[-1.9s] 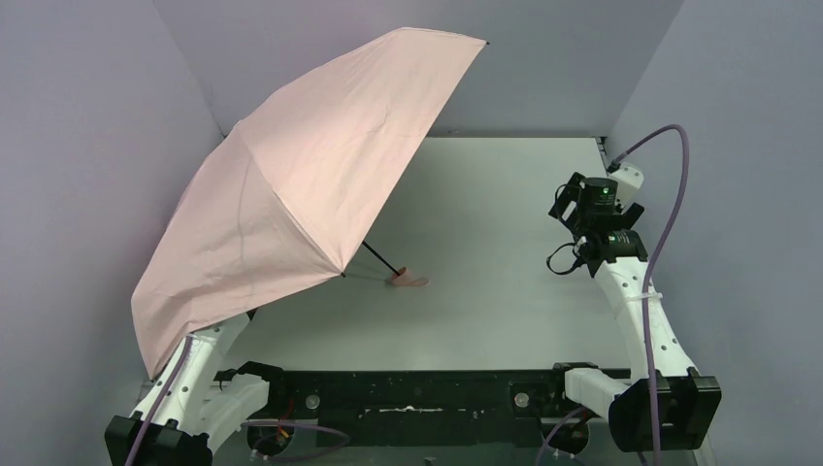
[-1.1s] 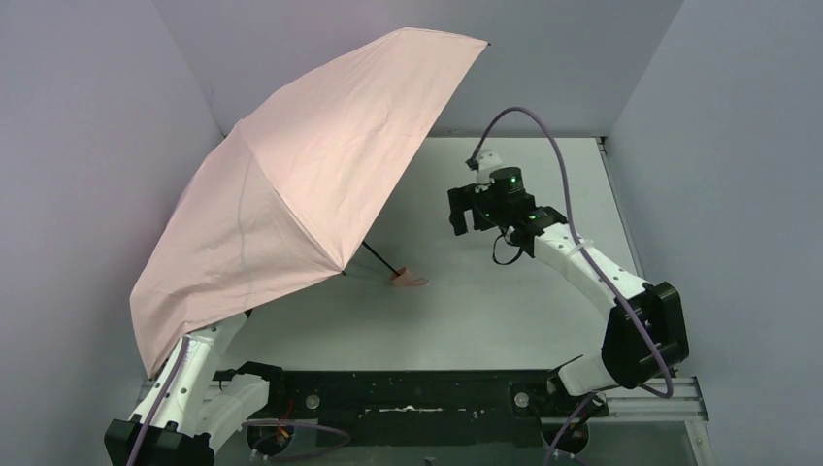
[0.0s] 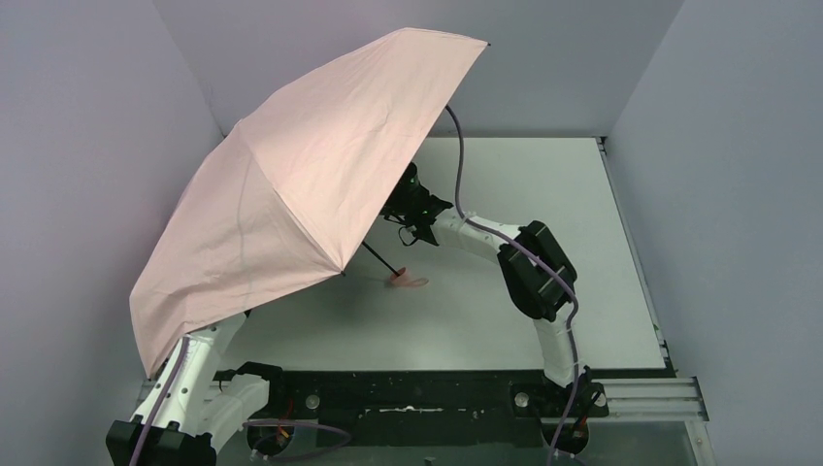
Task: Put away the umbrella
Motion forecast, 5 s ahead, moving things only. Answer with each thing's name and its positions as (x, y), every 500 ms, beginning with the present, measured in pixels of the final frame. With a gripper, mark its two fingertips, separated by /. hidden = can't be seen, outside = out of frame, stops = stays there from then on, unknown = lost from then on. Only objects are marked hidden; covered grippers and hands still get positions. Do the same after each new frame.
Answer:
pink umbrella with black lining: (304, 184) (300, 182) (300, 175) (345, 120) (377, 104) (402, 101) (401, 108) (392, 119) (383, 129) (374, 133) (375, 145)
robot's left gripper: (267, 246)/(302, 241) (285, 270)/(315, 263) (277, 261)/(313, 252) (281, 236)/(317, 230) (355, 208)/(382, 214) (371, 209)/(395, 215) (383, 208)/(404, 218) (404, 223)/(409, 226) (391, 245)/(392, 245) (382, 247)/(383, 247) (373, 258)/(373, 258)
robot's right gripper: (319, 227)/(329, 212) (310, 210)/(313, 207) (313, 205)/(314, 204) (354, 170)/(356, 170) (387, 159)/(389, 160) (398, 160)/(400, 161) (395, 169)/(397, 169) (382, 179)/(385, 180) (375, 173)/(393, 174) (384, 196)/(407, 188) (417, 191)/(445, 191)

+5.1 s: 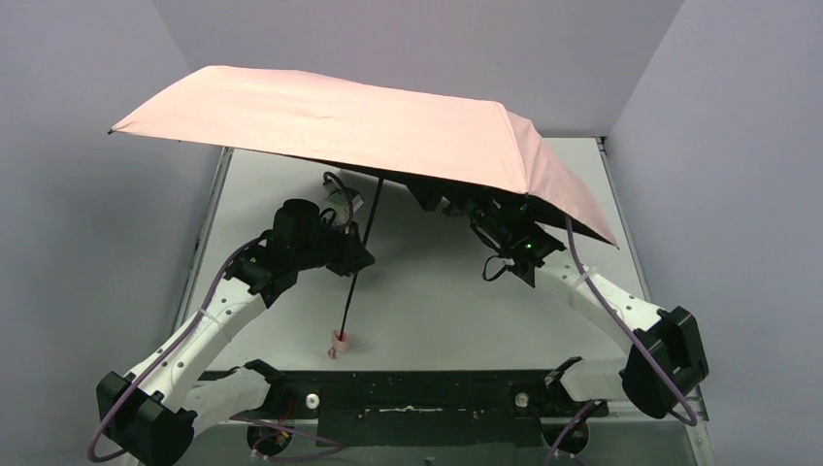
pink umbrella with black lining: (375, 148) (374, 147) (372, 145) (392, 149) (430, 108) (440, 138) (425, 174) (414, 169) (415, 159) (420, 162) (422, 178)
robot's left gripper: (372, 258)/(372, 258) (371, 257)/(372, 257) (372, 257)/(372, 257) (369, 228)/(381, 236) (376, 207)/(395, 218) (378, 202)/(397, 213) (377, 211)/(399, 221) (391, 205)/(408, 213) (409, 200)/(412, 202) (416, 198)/(416, 199) (420, 204)/(420, 205)
robot's right gripper: (411, 183)/(436, 184) (375, 156)/(388, 157) (368, 155)/(369, 155) (396, 142)/(398, 142) (414, 141)/(418, 141) (430, 161)/(434, 161) (418, 168)/(421, 169) (409, 168)/(412, 168) (408, 162)/(411, 163) (411, 168)/(420, 172) (416, 186)/(439, 192)

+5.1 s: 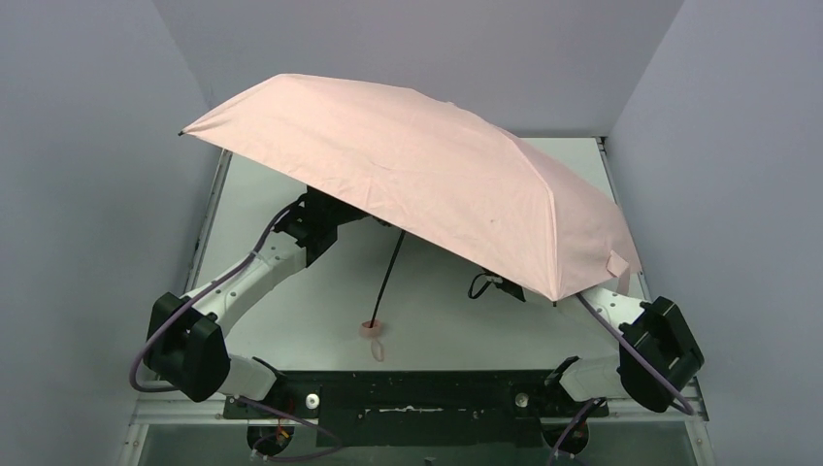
pink umbrella with black lining: (422, 183) (417, 168) (412, 153) (409, 140) (408, 134) (408, 135) (412, 150) (416, 154) (430, 129) (435, 124) (417, 158)
robot's left gripper: (419, 204)/(420, 204) (415, 202)/(415, 202) (414, 198)/(414, 198) (412, 193)/(412, 194) (411, 192)/(411, 193) (410, 190)/(411, 190) (408, 199)/(409, 200) (405, 211)/(406, 211) (382, 224)/(401, 239) (379, 268)/(379, 268) (379, 253)/(379, 253)
robot's right gripper: (417, 183)/(440, 188) (421, 158)/(442, 161) (422, 132)/(441, 136) (409, 117)/(424, 121) (408, 117)/(418, 120) (407, 114)/(410, 114) (410, 145)/(414, 146) (413, 166)/(417, 168) (423, 144)/(427, 147) (423, 140)/(426, 143) (401, 192)/(405, 195)

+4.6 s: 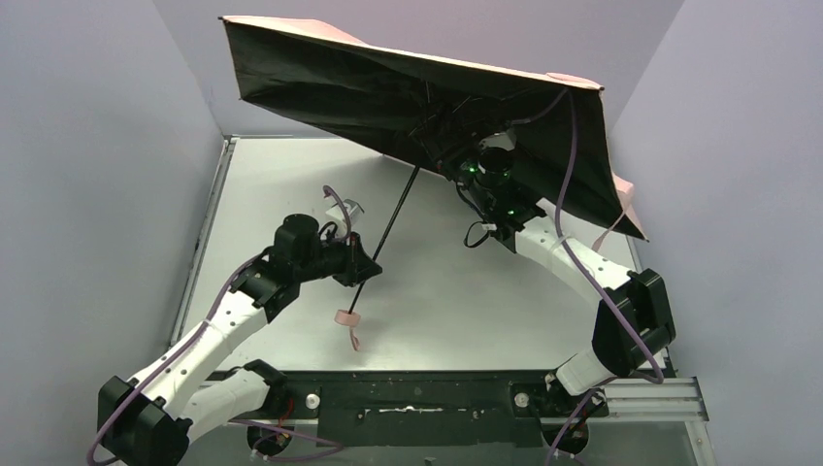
pink umbrella with black lining: (435, 125) (412, 168) (426, 168) (438, 167) (439, 167) (439, 167) (440, 167) (443, 167) (426, 180) (411, 178) (397, 176)
robot's left gripper: (380, 266)/(380, 266) (378, 250)/(378, 250) (368, 235)/(393, 249) (367, 267)/(392, 281) (378, 276)/(394, 282) (387, 269)/(397, 272) (384, 275)/(397, 280) (390, 274)/(396, 276) (392, 248)/(398, 250) (392, 248)/(398, 250) (371, 222)/(379, 224)
robot's right gripper: (424, 141)/(427, 144) (391, 210)/(394, 212) (420, 190)/(423, 194) (422, 186)/(425, 189) (422, 186)/(425, 190) (422, 186)/(425, 189) (422, 186)/(425, 189) (425, 184)/(428, 188) (391, 230)/(395, 232) (393, 230)/(396, 233) (369, 202)/(373, 204)

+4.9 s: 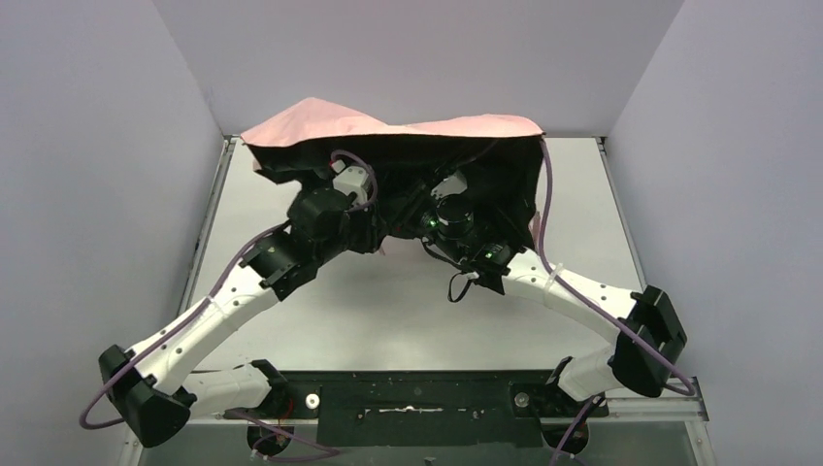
pink umbrella with black lining: (399, 176) (386, 173) (390, 197) (385, 212) (374, 220) (378, 231) (381, 235) (382, 236) (384, 238) (387, 242) (392, 245)
robot's left gripper: (377, 226)/(385, 228) (354, 241)/(363, 243) (365, 263)/(373, 264) (372, 251)/(380, 251) (362, 262)/(369, 263) (370, 274)/(376, 275) (366, 280)/(395, 286) (371, 241)/(395, 252) (322, 189)/(349, 192) (341, 222)/(359, 225) (371, 230)/(391, 234)
robot's right gripper: (375, 206)/(379, 208) (354, 218)/(358, 221) (371, 242)/(375, 246) (384, 230)/(390, 235) (413, 231)/(430, 241) (454, 218)/(479, 219) (463, 204)/(486, 205) (452, 216)/(468, 215) (446, 220)/(460, 220) (433, 226)/(445, 226) (414, 234)/(428, 234)

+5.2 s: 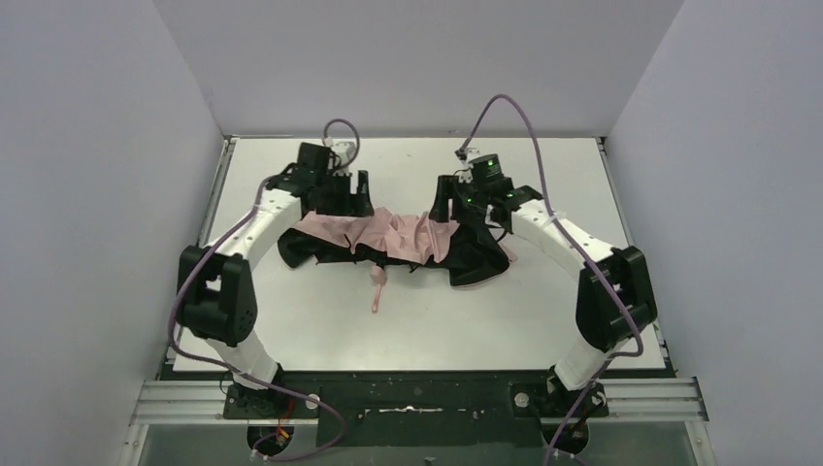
pink umbrella with black lining: (393, 245) (392, 244) (392, 243) (392, 243) (392, 243) (392, 243) (393, 243) (405, 242) (413, 242) (412, 246) (411, 249)
robot's left gripper: (346, 210)/(371, 212) (261, 187)/(284, 181) (239, 211)/(261, 205) (242, 204)/(258, 200) (254, 226)/(262, 224) (266, 238)/(271, 237) (308, 245)/(313, 244) (354, 247)/(358, 247) (401, 260)/(405, 260) (392, 258)/(405, 260) (370, 261)/(386, 265)
robot's right gripper: (433, 217)/(453, 216) (513, 200)/(524, 202) (526, 224)/(526, 224) (522, 238)/(522, 238) (516, 247)/(516, 247) (503, 251)/(503, 251) (478, 259)/(478, 259) (451, 263)/(451, 263) (434, 255)/(434, 255) (444, 258)/(444, 258) (463, 254)/(463, 254)

